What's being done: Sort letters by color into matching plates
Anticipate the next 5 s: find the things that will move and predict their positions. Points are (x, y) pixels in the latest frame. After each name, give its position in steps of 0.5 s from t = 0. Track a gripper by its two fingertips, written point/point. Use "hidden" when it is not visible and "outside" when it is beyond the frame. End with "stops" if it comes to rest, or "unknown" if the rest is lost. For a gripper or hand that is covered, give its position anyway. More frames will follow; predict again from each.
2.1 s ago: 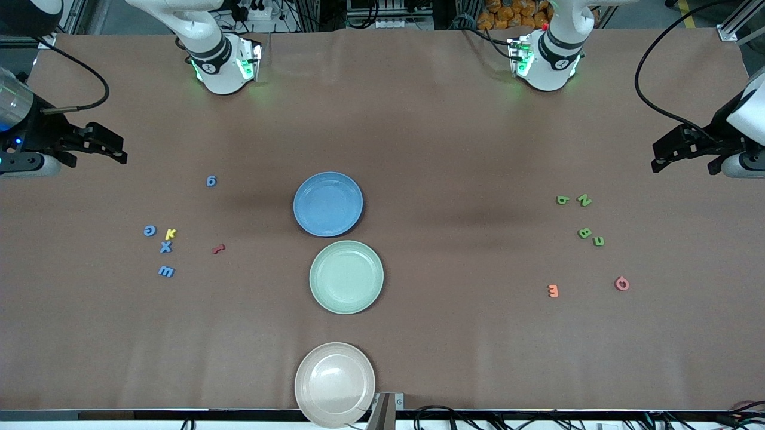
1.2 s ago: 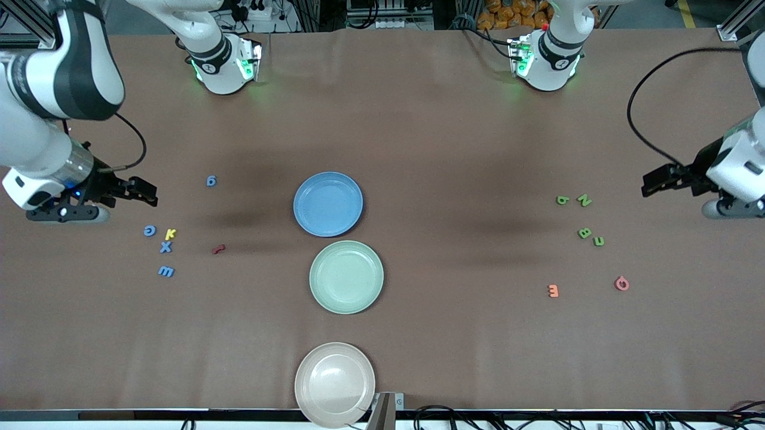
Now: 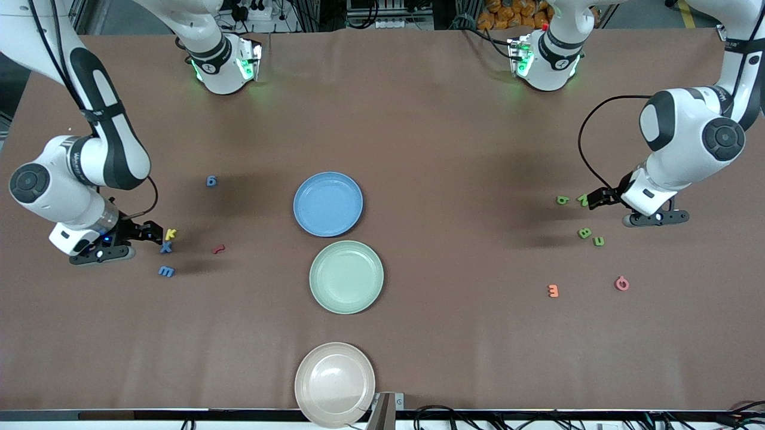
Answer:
blue letter X: (165, 247) (165, 247) (165, 247) (165, 247) hidden hidden hidden hidden hidden (330, 219) (330, 219)
robot's left gripper: (591, 208)/(625, 205) (564, 206)/(597, 205) (563, 211)/(586, 193) (562, 211)/(571, 186) (563, 217)/(564, 190) (560, 220)/(560, 193) (559, 219)/(560, 199) (561, 214)/(561, 206) (552, 229)/(553, 221) (485, 237)/(489, 230) (433, 236)/(438, 230)
robot's right gripper: (130, 246)/(159, 241) (139, 248)/(165, 243) (150, 250)/(172, 245) (158, 251)/(174, 248) (162, 252)/(172, 250) (190, 255)/(201, 255) (255, 242)/(265, 243) (295, 225)/(305, 228) (313, 208)/(330, 214) (273, 222)/(301, 235) (168, 257)/(197, 267)

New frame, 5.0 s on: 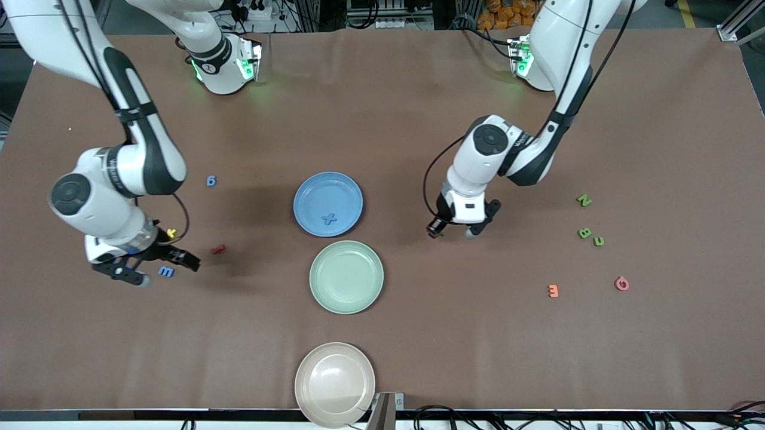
blue letter E: (166, 272) (166, 272) hidden hidden hidden hidden hidden hidden hidden hidden (330, 207)
small green letter: hidden (397, 239) (371, 241) (361, 259) (368, 277) stops
robot's left gripper: (433, 236)/(438, 230) (388, 240)/(395, 235) (366, 243)/(372, 238) (353, 260)/(359, 255) (356, 272)/(366, 265) (353, 273)/(376, 259) (401, 273)/(429, 254) (456, 263)/(484, 244) (504, 226)/(535, 215) (561, 230)/(593, 221) (573, 243)/(601, 232)
robot's right gripper: (168, 257)/(197, 267) (140, 261)/(168, 270) (149, 268)/(174, 276) (157, 272)/(174, 277) (159, 273)/(174, 277) (162, 273)/(174, 276) (189, 271)/(202, 273) (271, 250)/(284, 254) (320, 213)/(333, 217) (297, 192)/(324, 203) (236, 175)/(267, 183)

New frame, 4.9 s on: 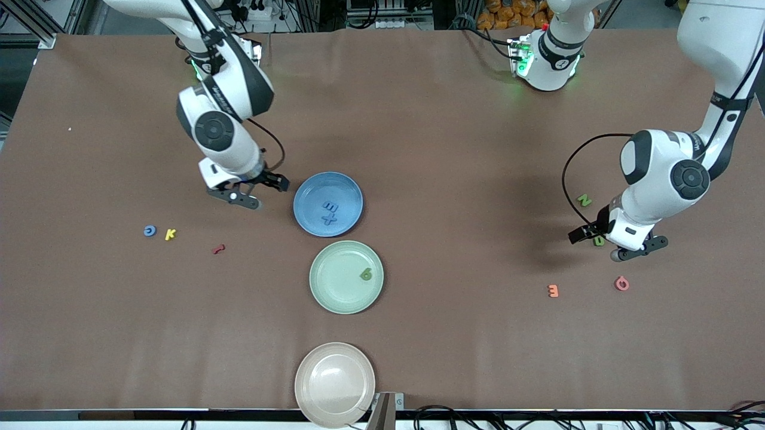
small blue letter g: hidden (212, 180) (212, 180) (212, 180) hidden hidden hidden hidden hidden hidden (322, 226)
green letter B: hidden hidden (585, 233) hidden hidden hidden hidden hidden hidden hidden (425, 256)
robot's left gripper: (573, 242)/(601, 232) (577, 243)/(603, 229) (584, 243)/(608, 226) (578, 239)/(601, 222) (574, 239)/(596, 223) (572, 240)/(594, 224) (575, 238)/(589, 229) (578, 239)/(587, 233) (550, 257)/(559, 252) (481, 258)/(490, 252) (419, 257)/(428, 251)
robot's right gripper: (247, 177)/(278, 187) (204, 170)/(235, 173) (191, 177)/(216, 176) (200, 181)/(222, 178) (196, 182)/(214, 179) (198, 182)/(214, 180) (201, 182)/(209, 181) (230, 186)/(238, 186) (259, 188)/(266, 189) (302, 194)/(309, 197) (304, 198)/(323, 206)

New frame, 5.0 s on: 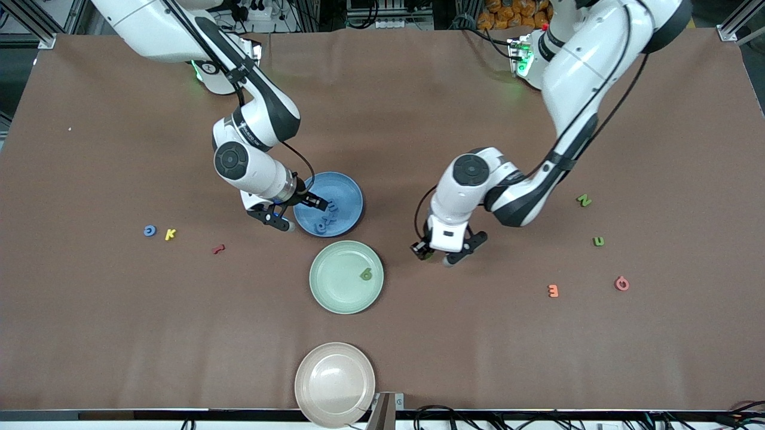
green letter B: (426, 256) (379, 255) (352, 253) (364, 264) stops
robot's left gripper: (419, 257)/(428, 251) (370, 261)/(378, 255) (345, 255)/(354, 249) (363, 265)/(387, 250) (410, 267)/(439, 252) (479, 266)/(511, 252) (488, 259)/(518, 247) (502, 235)/(533, 225) (544, 252)/(576, 247) (559, 256)/(591, 255) (576, 249)/(608, 248)
robot's right gripper: (304, 198)/(323, 206) (266, 206)/(286, 214) (186, 219)/(208, 223) (125, 225)/(147, 226) (110, 227)/(133, 226) (122, 235)/(141, 234) (130, 236)/(149, 235) (137, 231)/(155, 231) (141, 231)/(155, 231) (145, 233)/(155, 233) (162, 242)/(172, 244)

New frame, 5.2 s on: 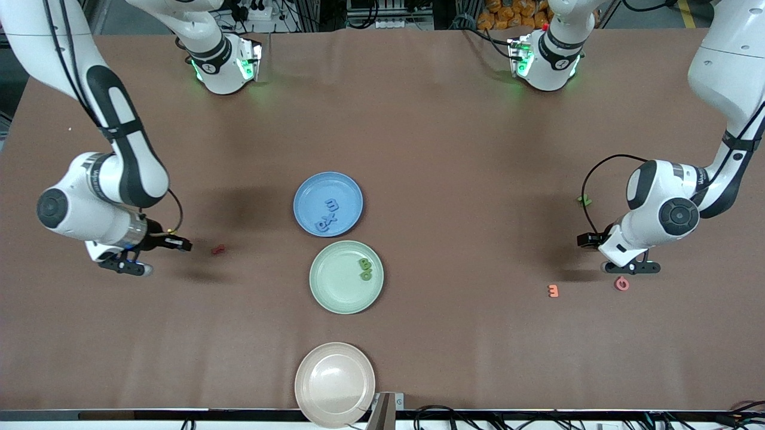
green letter U: hidden hidden (594, 245) (578, 255) (562, 264) (499, 264) (435, 263) (388, 251) (364, 248) (355, 253) (349, 254)
robot's left gripper: (583, 245)/(615, 245) (584, 239)/(616, 238) (591, 239)/(612, 239) (592, 244)/(602, 244) (562, 262)/(571, 261) (498, 268)/(506, 265) (428, 261)/(436, 257) (377, 252)/(384, 248) (356, 246)/(364, 242) (345, 250)/(362, 244) (373, 266)/(401, 252)
robot's right gripper: (180, 245)/(190, 247) (245, 244)/(255, 248) (294, 228)/(304, 232) (322, 210)/(332, 215) (329, 200)/(339, 204) (319, 200)/(341, 211) (286, 216)/(312, 232) (197, 205)/(226, 220) (113, 190)/(150, 201) (42, 178)/(90, 184) (40, 164)/(88, 166)

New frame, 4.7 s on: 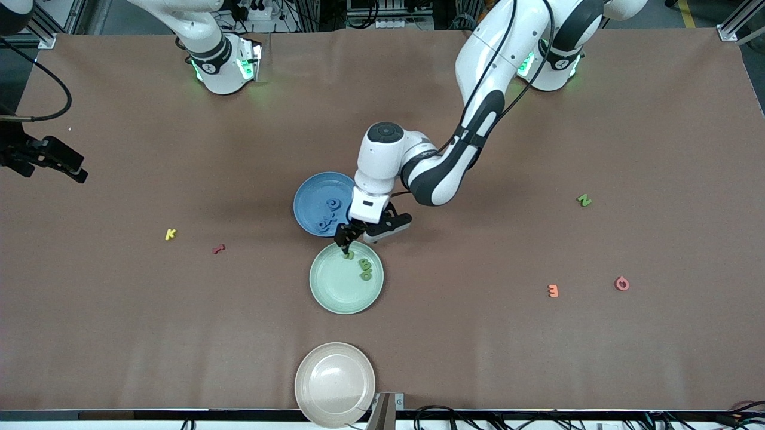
robot's left gripper: (345, 252)/(370, 242) (398, 277)/(425, 261) (469, 274)/(500, 260) (509, 271)/(540, 257) (549, 266)/(581, 253) (582, 246)/(616, 240) (584, 221)/(615, 211) (574, 213)/(599, 199) (574, 206)/(597, 191) (571, 206)/(593, 191) (578, 207)/(592, 198)
robot's right gripper: (35, 173)/(83, 178) (50, 156)/(97, 157) stops

